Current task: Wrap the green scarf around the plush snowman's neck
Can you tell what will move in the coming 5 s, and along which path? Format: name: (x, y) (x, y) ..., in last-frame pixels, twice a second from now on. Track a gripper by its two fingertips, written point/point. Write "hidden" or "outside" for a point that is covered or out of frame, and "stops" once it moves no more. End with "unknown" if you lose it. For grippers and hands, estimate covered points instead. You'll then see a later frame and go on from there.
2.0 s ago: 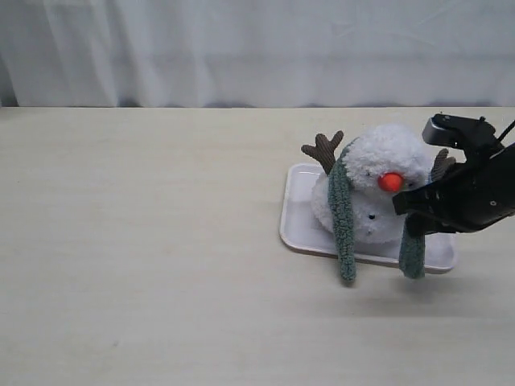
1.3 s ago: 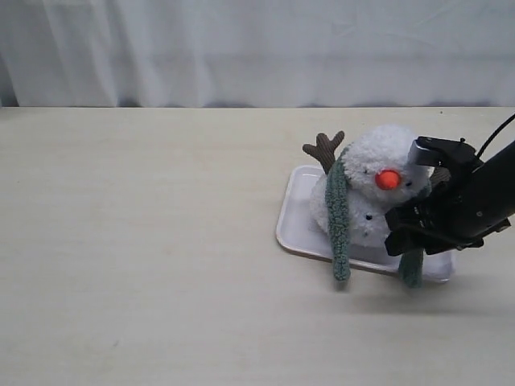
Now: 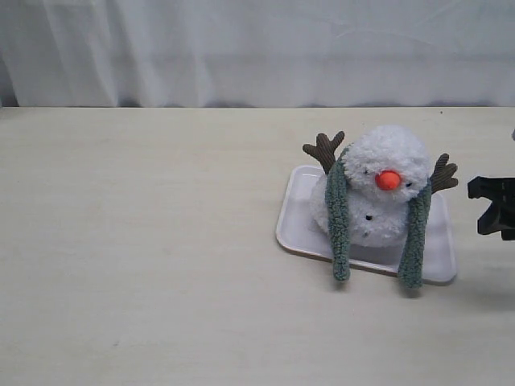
green knitted scarf: (375, 218) (375, 218) (377, 216) (384, 210) (381, 208) (376, 207) stops
white plush snowman: (374, 187) (374, 187) (375, 186) (377, 181) (374, 180) (371, 179) stops
white rectangular tray: (365, 224) (365, 224) (367, 222) (371, 216) (369, 215) (366, 214) stops
robot's right gripper: (483, 228)/(508, 235) (451, 251)/(472, 259) (456, 239)/(474, 245) (446, 224)/(456, 226) (429, 217)/(445, 222) (443, 225)/(475, 232) (435, 154)/(466, 164) (376, 116)/(417, 115) (364, 149)/(409, 137) (403, 106)/(449, 90) (441, 211)/(486, 197)

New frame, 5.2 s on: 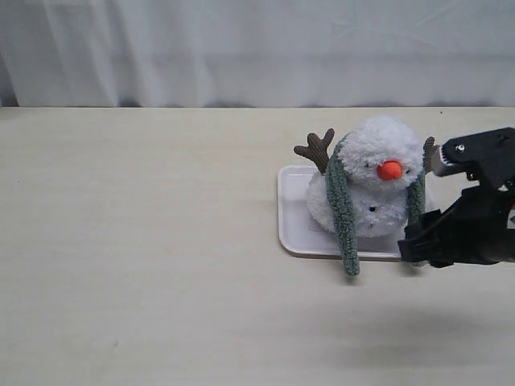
robot's right gripper: (408, 236)/(450, 224) (411, 228)/(458, 223) (410, 249)/(438, 246) (425, 235)/(428, 234) (445, 199)/(449, 199) (444, 241)/(447, 241) (399, 275)/(402, 274) (384, 273)/(423, 267) (358, 238)/(398, 228) (303, 263)/(339, 250) (325, 263)/(357, 253)

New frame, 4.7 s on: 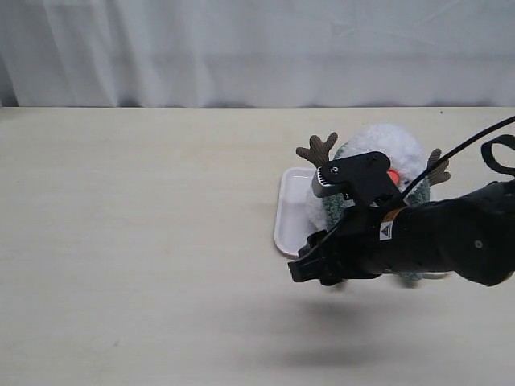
green knitted scarf: (373, 215) (373, 215) (373, 215) (373, 215) (373, 215) (373, 215) (376, 215) (385, 216) stops
robot's right gripper: (302, 260)/(338, 247) (326, 267)/(349, 257) (341, 198)/(364, 184) (378, 185)/(410, 171) (315, 270)/(361, 249) (323, 271)/(347, 262) (368, 252)/(371, 251) (396, 273)/(399, 271) (389, 270)/(404, 258) (381, 254)/(417, 233) (415, 202)/(462, 187)

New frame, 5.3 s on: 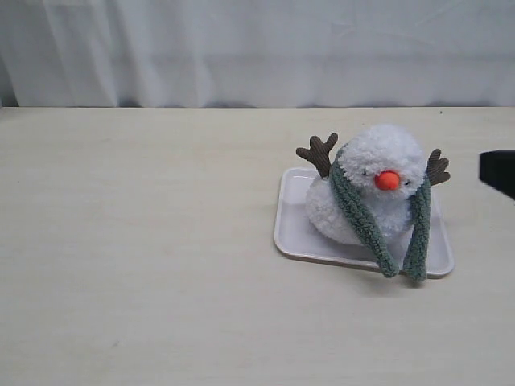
robot's right gripper: (485, 161)/outside outside outside outside outside outside outside outside outside outside outside

